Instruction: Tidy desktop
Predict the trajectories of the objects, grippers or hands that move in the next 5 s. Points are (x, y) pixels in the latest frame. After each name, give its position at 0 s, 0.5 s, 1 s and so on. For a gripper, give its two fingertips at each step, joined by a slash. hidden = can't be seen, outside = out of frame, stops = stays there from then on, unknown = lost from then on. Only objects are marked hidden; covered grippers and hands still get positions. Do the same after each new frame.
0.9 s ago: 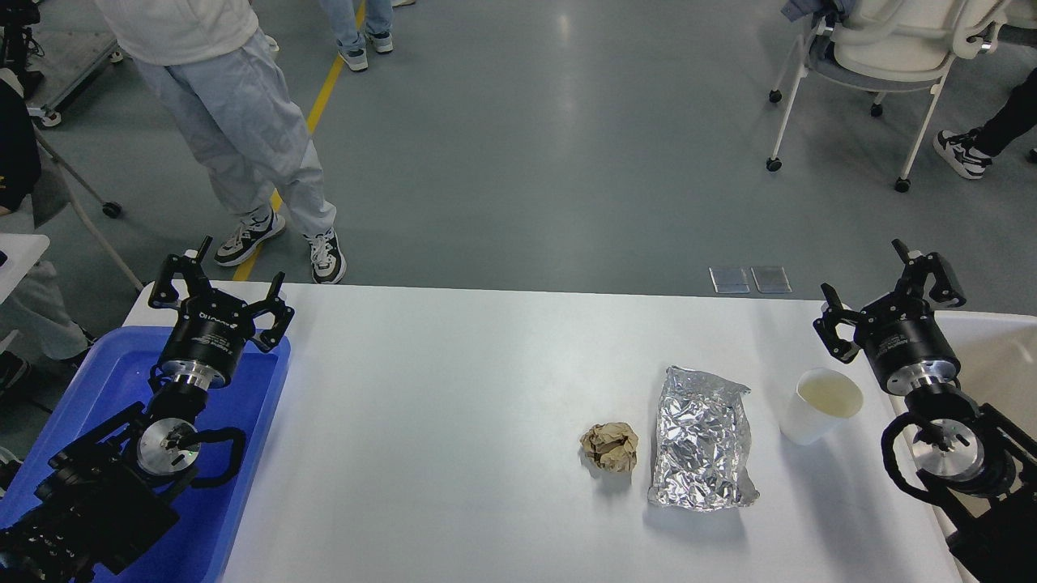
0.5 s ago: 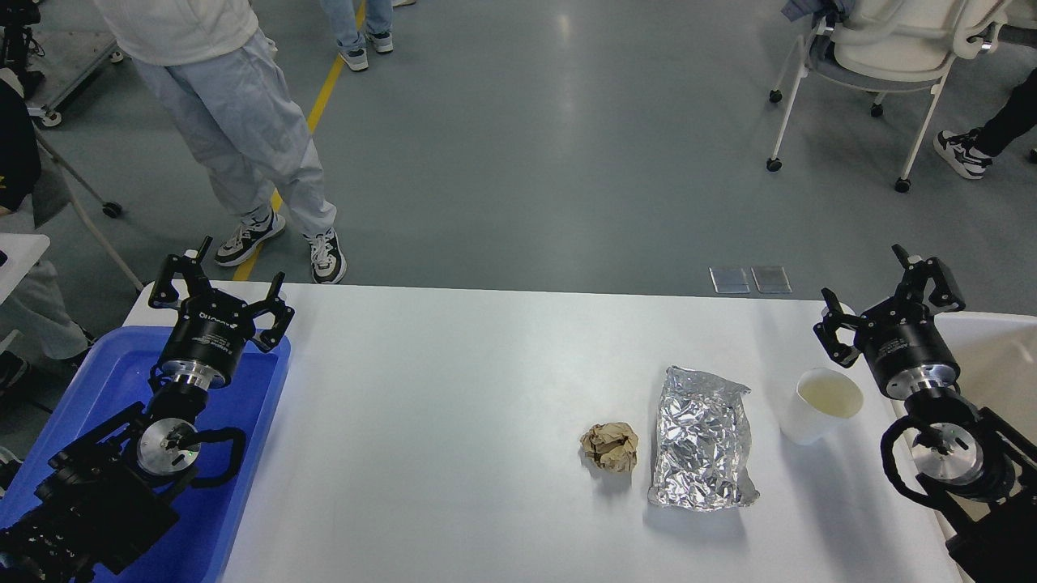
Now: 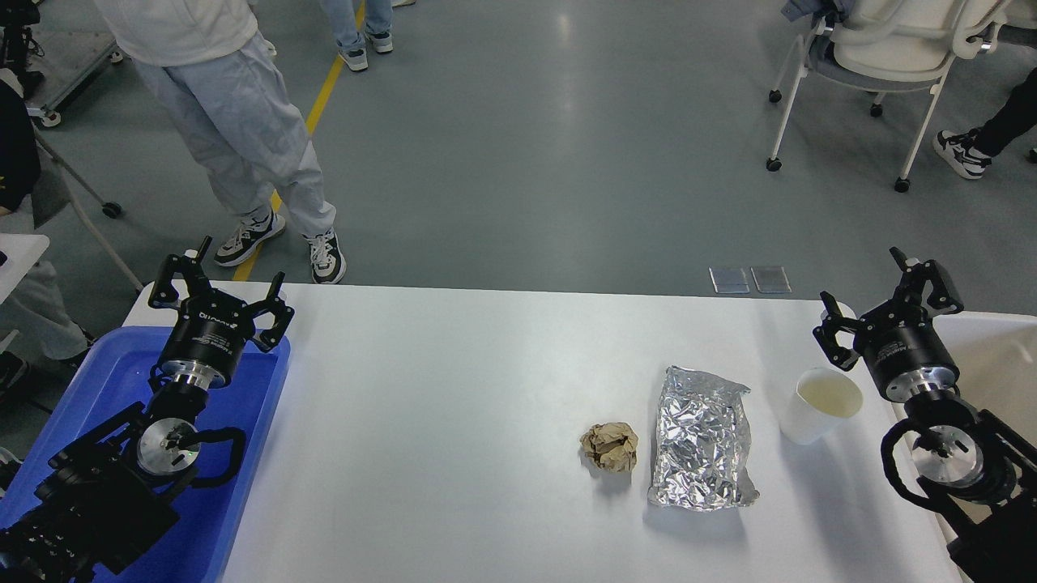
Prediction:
white paper cup: (820, 405) (820, 405) (820, 405) (820, 405) (820, 405) (820, 407) (819, 408) (820, 405) (820, 408) (830, 388) (855, 352)
robot's right gripper: (905, 252)/(839, 290) (921, 247)/(853, 285) (925, 221)/(862, 271) (880, 229)/(857, 289) (872, 274)/(890, 327) (856, 335)/(899, 372) (825, 356)/(877, 379) (811, 382)/(860, 393) (831, 388)/(831, 388) (834, 375)/(834, 375) (861, 339)/(861, 339)

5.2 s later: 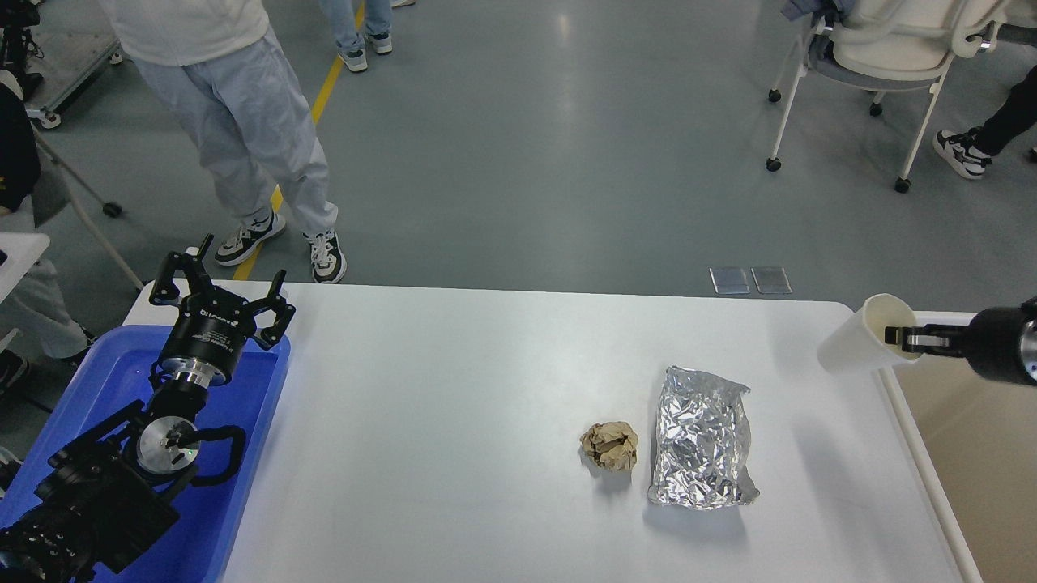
white paper cup: (868, 334) (929, 296) (992, 278) (1027, 311) hidden hidden (1033, 425) (937, 481) hidden hidden hidden
robot's right gripper: (879, 317)/(879, 317) (941, 274)/(941, 274) (1006, 258)/(1006, 258) outside outside outside outside outside outside outside outside/(1025, 359)

